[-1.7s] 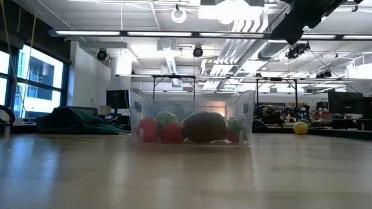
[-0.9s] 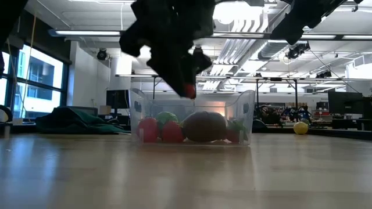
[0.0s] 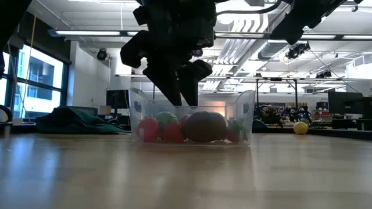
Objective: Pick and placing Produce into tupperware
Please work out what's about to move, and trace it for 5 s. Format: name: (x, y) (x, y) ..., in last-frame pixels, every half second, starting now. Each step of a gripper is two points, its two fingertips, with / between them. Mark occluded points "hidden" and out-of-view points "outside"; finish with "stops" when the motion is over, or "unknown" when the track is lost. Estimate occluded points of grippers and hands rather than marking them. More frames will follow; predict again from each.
robot's left gripper: (195, 106)/(182, 105) (172, 59)/(159, 52) (84, 4)/outside outside outside outside outside outside outside outside outside

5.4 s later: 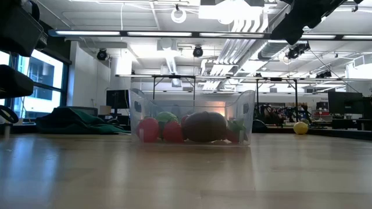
red cherry with stem: hidden (2, 42) hidden (173, 71) (181, 93) (186, 100) (186, 112) (173, 122) stops
robot's left gripper: outside (27, 70)/(8, 63) (155, 2)/outside (179, 75)/(175, 73) (187, 99)/(182, 98) (191, 108)/(186, 107) (193, 110)/(185, 108) (199, 85)/(191, 81) (190, 30)/(185, 24) (172, 2)/outside (135, 25)/(132, 22)

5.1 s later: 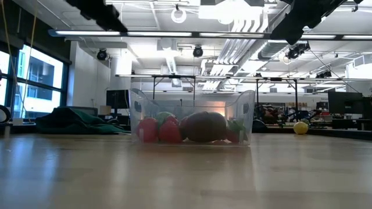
robot's left gripper: (128, 30)/(125, 27) (119, 33)/(114, 32) stops
robot's right gripper: (273, 35)/(271, 38) (273, 35)/(271, 38) (273, 35)/(271, 38) (271, 31)/(269, 35) (249, 28)/(251, 33) (248, 55)/(251, 57) (249, 69)/(252, 69) (274, 74)/(277, 73) (288, 99)/(292, 99) (299, 112)/(303, 112) (300, 112)/(306, 113)

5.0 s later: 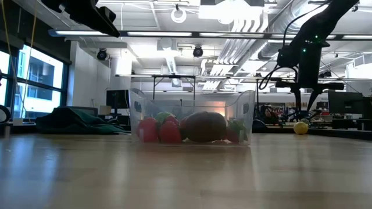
robot's right gripper: (300, 112)/(306, 113) (288, 110)/(300, 112) (276, 120)/(287, 123) (276, 118)/(277, 119) (259, 113)/(260, 113) (247, 107)/(248, 108) (262, 105)/(263, 106) (251, 113)/(252, 113) (253, 110)/(254, 111) (202, 63)/(202, 63) (210, 58)/(210, 58)

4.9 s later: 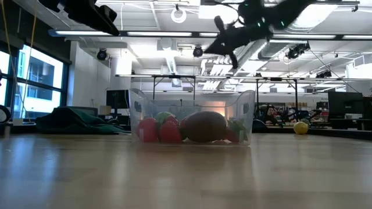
robot's right gripper: (202, 48)/(202, 48) (264, 65)/(264, 65) (273, 89)/(273, 89) (301, 104)/(301, 104) (299, 109)/(299, 109) (296, 118)/(296, 118) (294, 120)/(294, 120) (294, 120)/(294, 120) (299, 121)/(299, 121) (299, 122)/(299, 122) (298, 124)/(298, 124)

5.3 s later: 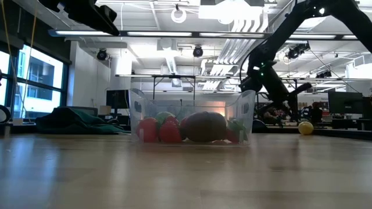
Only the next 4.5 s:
yellow lemon: (306, 128) (297, 128) (287, 128) hidden hidden hidden (254, 128) (254, 128) (254, 128) (265, 128)
robot's right gripper: (297, 122)/(297, 122) (307, 117)/(307, 117) (299, 125)/(299, 125) (283, 129)/(283, 129) (257, 130)/(257, 130) (234, 109)/(234, 109) (247, 116)/(247, 116) (253, 126)/(253, 126) (241, 128)/(241, 128) (231, 128)/(231, 128)

